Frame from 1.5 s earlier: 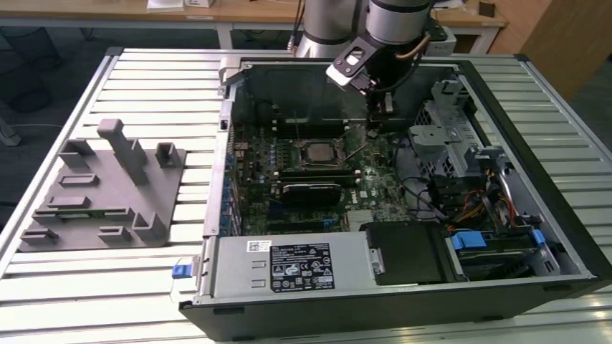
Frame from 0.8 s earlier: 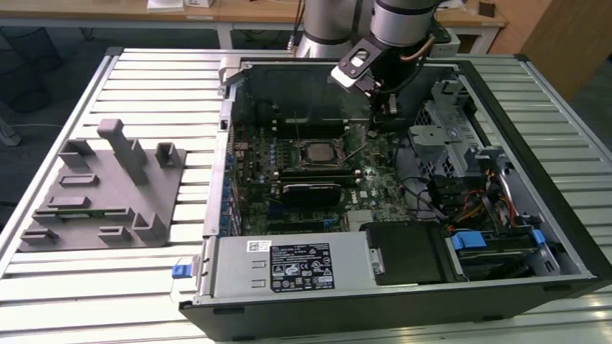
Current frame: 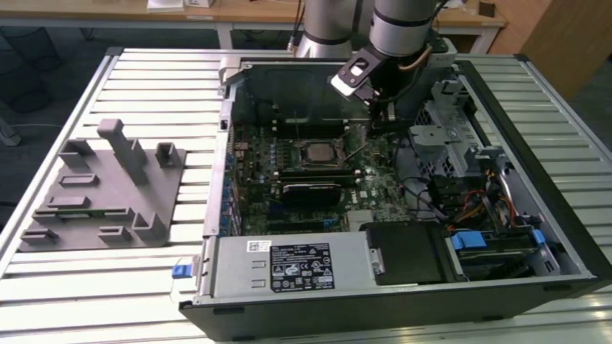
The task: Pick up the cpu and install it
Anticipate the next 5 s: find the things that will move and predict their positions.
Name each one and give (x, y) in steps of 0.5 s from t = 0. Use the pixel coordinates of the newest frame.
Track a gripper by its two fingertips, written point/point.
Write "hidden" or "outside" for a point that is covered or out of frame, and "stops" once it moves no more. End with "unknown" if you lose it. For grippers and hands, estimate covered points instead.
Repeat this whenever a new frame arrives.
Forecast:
metal CPU socket lever: (355, 153) (354, 152) (353, 151) (349, 149) (344, 147) (341, 148) (338, 148) (337, 149) (336, 150) stops
gripper: (371, 138)/(371, 138) (370, 140)/(370, 140) (366, 140)/(366, 140) (356, 141)/(356, 140) (348, 141)/(348, 140) (348, 141)/(347, 140) (344, 141)/(344, 141) (343, 141)/(343, 141) (339, 141)/(339, 141) (334, 143)/(334, 142) (331, 145)/(331, 144)

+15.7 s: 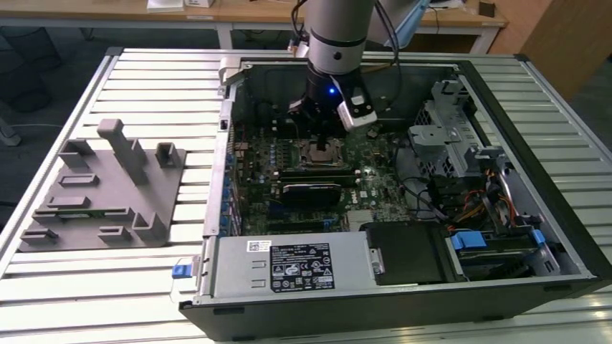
gripper: (320, 152)/(320, 152) (317, 153)/(317, 153) (315, 155)/(314, 155) (310, 156)/(309, 156) stops

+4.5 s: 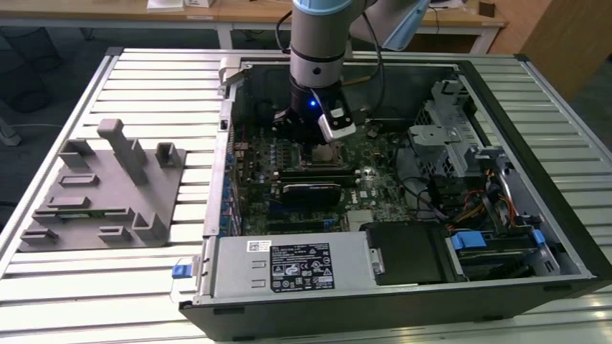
gripper: (307, 159)/(306, 159) (307, 158)/(306, 158) (307, 158)/(306, 158) (307, 155)/(307, 155) (307, 151)/(307, 151) (311, 150)/(310, 150) (319, 150)/(318, 150) stops

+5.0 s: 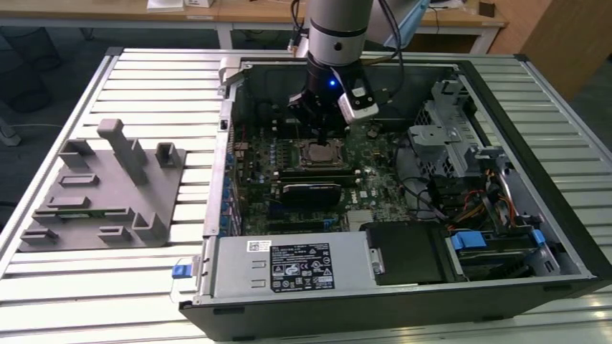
gripper: (321, 147)/(320, 147) (321, 147)/(320, 147) (318, 147)/(318, 147) (311, 147)/(311, 147) (303, 147)/(303, 147) (294, 147)/(294, 147) (291, 145)/(291, 145) (291, 142)/(291, 142) (291, 138)/(290, 138) (289, 134)/(288, 134) (288, 128)/(287, 128)

